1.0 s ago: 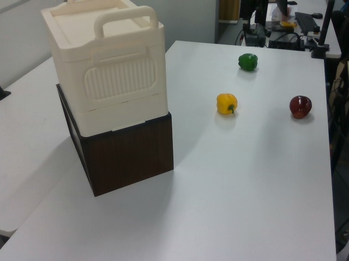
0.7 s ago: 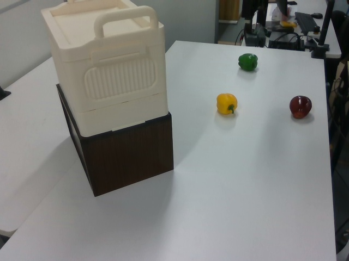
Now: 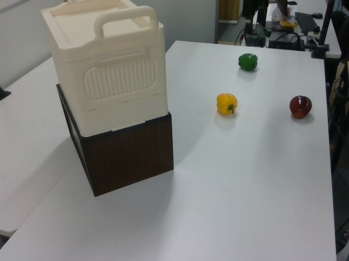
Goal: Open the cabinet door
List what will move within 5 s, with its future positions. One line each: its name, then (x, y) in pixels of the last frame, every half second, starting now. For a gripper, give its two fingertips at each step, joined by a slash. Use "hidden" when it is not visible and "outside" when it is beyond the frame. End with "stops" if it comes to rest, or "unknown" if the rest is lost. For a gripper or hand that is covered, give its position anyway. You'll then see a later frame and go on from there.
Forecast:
cream plastic cabinet door: hidden hidden hidden hidden hidden hidden hidden hidden hidden (158, 48) (168, 43)
gripper: (260, 23)/(249, 31) (260, 23)/(250, 30) (255, 25)/(249, 25) (235, 28)/(236, 29) (198, 34)/(201, 38) (180, 45)/(183, 51) (170, 52)/(173, 60) (163, 68)/(164, 70) (163, 67)/(164, 69) (189, 58)/(190, 60) (229, 37)/(226, 45)

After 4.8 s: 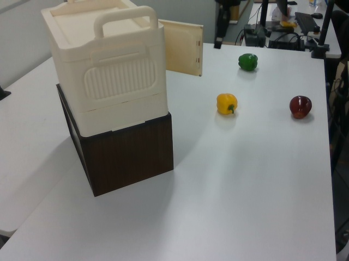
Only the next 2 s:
cream plastic cabinet door: (167, 45) (171, 41) (171, 38) stops
gripper: (217, 44)/(217, 49) (245, 25)/(237, 34) (261, 17)/(252, 25) (262, 23)/(252, 31) (265, 20)/(255, 28)

